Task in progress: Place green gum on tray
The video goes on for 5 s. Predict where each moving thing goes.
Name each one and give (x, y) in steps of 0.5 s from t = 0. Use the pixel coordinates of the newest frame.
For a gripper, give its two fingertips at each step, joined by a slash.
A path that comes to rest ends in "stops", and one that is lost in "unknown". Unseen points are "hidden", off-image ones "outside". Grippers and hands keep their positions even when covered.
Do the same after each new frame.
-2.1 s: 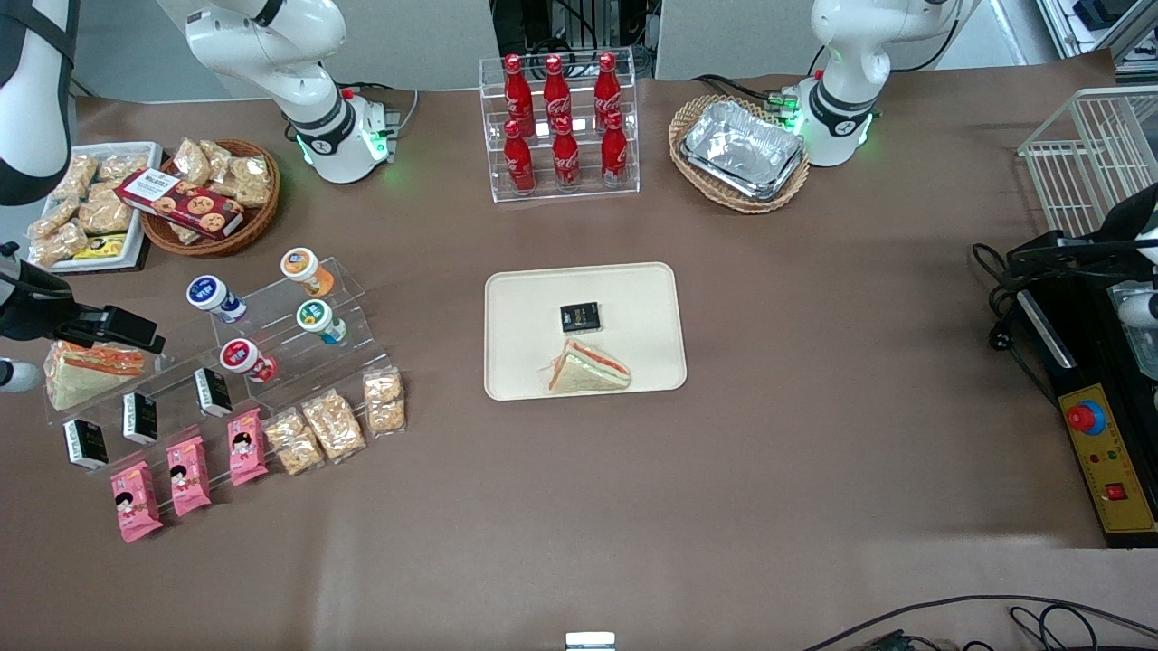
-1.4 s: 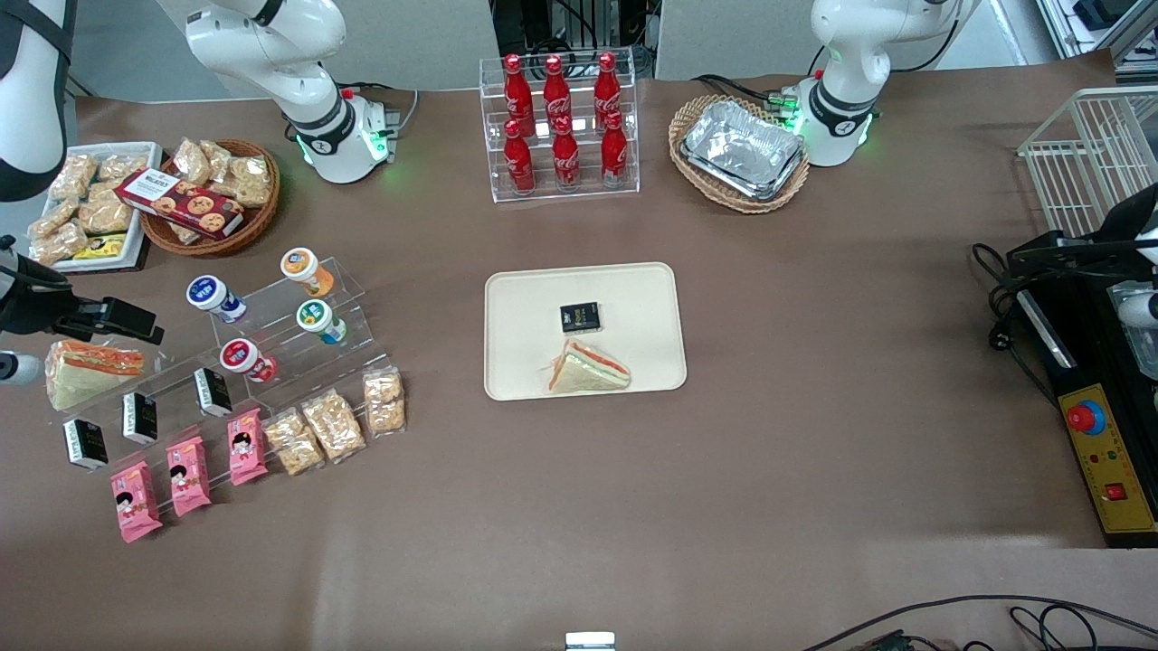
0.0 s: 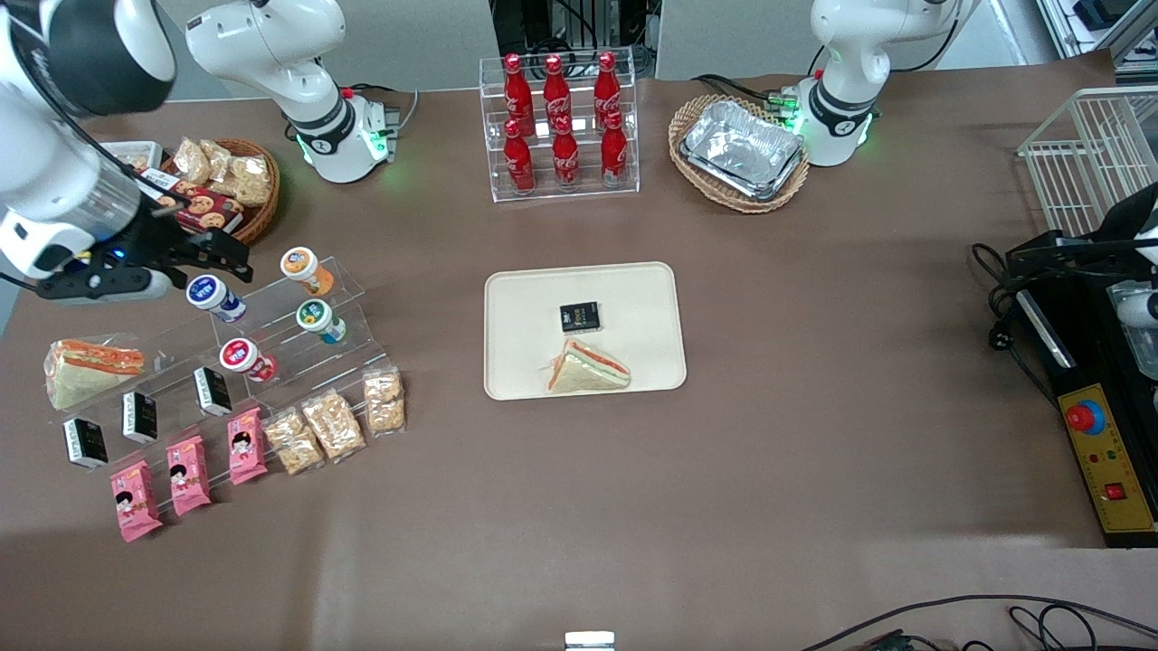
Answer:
gripper: (188, 283)/(248, 277) (244, 308)/(299, 301) (276, 322)/(325, 316) (286, 330)/(334, 325) (295, 335)/(330, 332) (302, 337)/(325, 335) (308, 338)/(318, 337) (280, 344)/(320, 341) (196, 295)/(253, 290) (192, 300)/(249, 292) (263, 326)/(314, 316)

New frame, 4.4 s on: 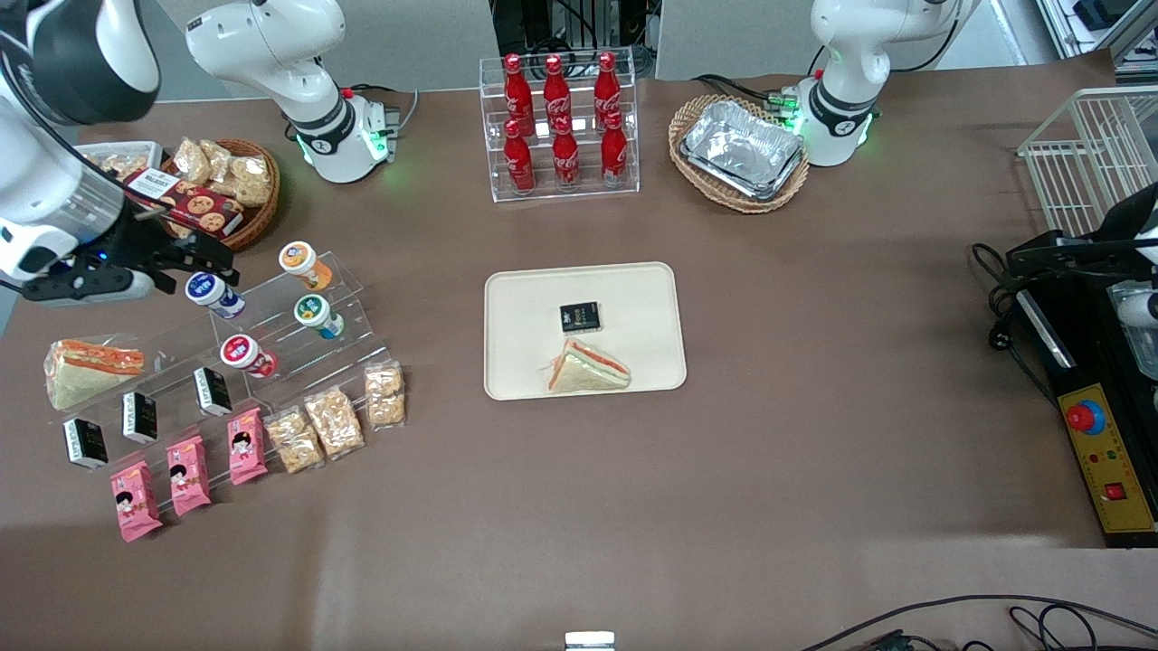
green gum bottle: (318, 316) (318, 316) (318, 316) (318, 318) (318, 321) (318, 323) (323, 307) (328, 288) (365, 284) (458, 309) hidden
gripper: (178, 289)/(236, 282) (249, 324)/(301, 313) (278, 327)/(327, 317) (287, 325)/(332, 316) (300, 327)/(335, 319) (303, 329)/(332, 322) (265, 331)/(297, 324) (232, 304)/(270, 297) (357, 260)/(396, 255) (450, 303)/(484, 301) (480, 320)/(511, 319)

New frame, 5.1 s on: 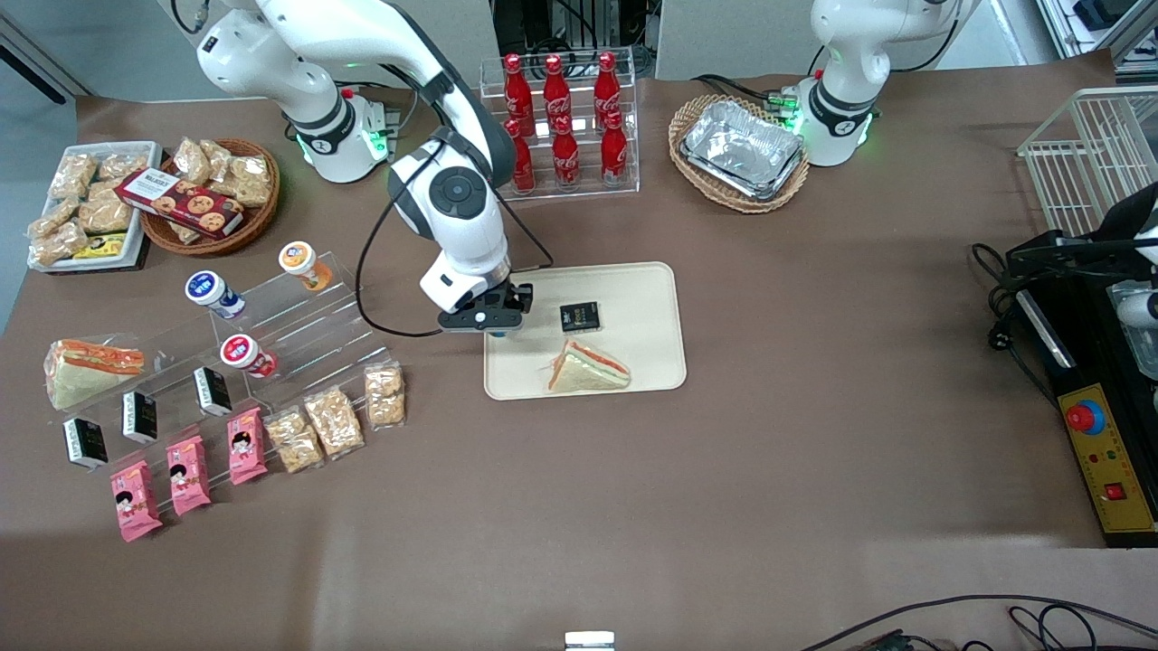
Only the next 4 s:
gripper: (485, 321)/(515, 320) (498, 311)/(527, 311) (503, 306)/(531, 306) (506, 305)/(534, 306) (499, 305)/(542, 307) (440, 294)/(493, 294) (212, 313)/(272, 313) (64, 282)/(129, 291) (41, 277)/(105, 290)

